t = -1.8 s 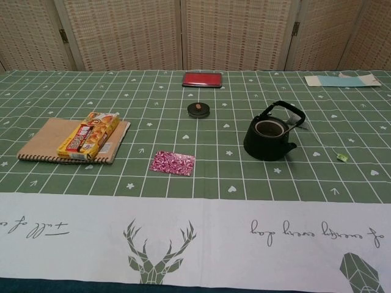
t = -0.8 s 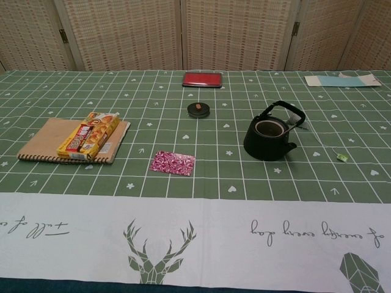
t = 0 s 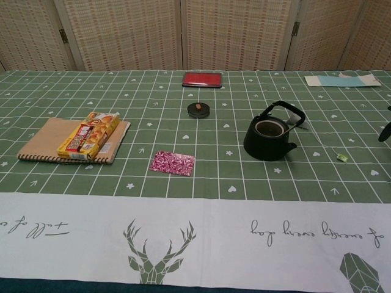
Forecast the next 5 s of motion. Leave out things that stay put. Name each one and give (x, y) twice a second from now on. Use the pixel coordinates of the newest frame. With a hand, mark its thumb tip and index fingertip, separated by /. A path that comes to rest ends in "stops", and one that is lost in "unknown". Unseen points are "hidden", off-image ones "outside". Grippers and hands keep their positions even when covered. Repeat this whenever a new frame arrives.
right robot hand: (390, 153)/(381, 140) (372, 153)/(362, 141) (354, 155)/(345, 142) (347, 160)/(339, 148) (345, 162)/(338, 151) (344, 162)/(338, 152) (344, 163)/(339, 153) (344, 164)/(340, 154) (344, 164)/(341, 156) (343, 163)/(343, 158) (347, 147)/(348, 143)

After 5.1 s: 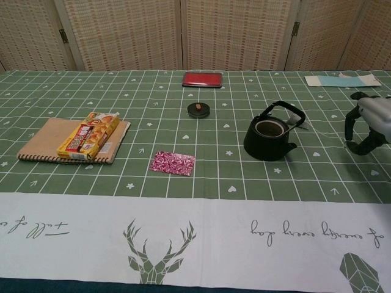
tea bag with string and green tag: (296, 121) (309, 137) (300, 121) (286, 117) (271, 120) (270, 129) stops
right robot hand: (348, 143)/(349, 139) (348, 84)/(350, 78) (335, 41)/(338, 35) (313, 27)/(317, 22) (294, 34)/(297, 29) (292, 52)/(294, 47) (291, 81)/(293, 76) (281, 119)/(280, 114) (269, 145)/(264, 136) (280, 156)/(260, 132) (299, 129)/(278, 110)

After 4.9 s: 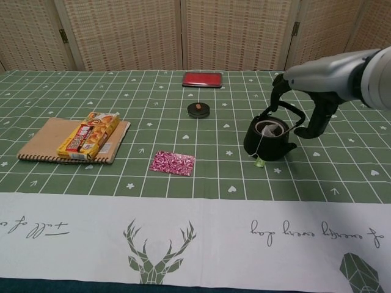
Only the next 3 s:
right robot hand: (296, 131)/(273, 110) (311, 119)/(296, 107) (301, 129)/(286, 114) (291, 140)/(275, 121) (283, 151)/(266, 131) (284, 133)/(264, 107) (340, 95)/(312, 49)

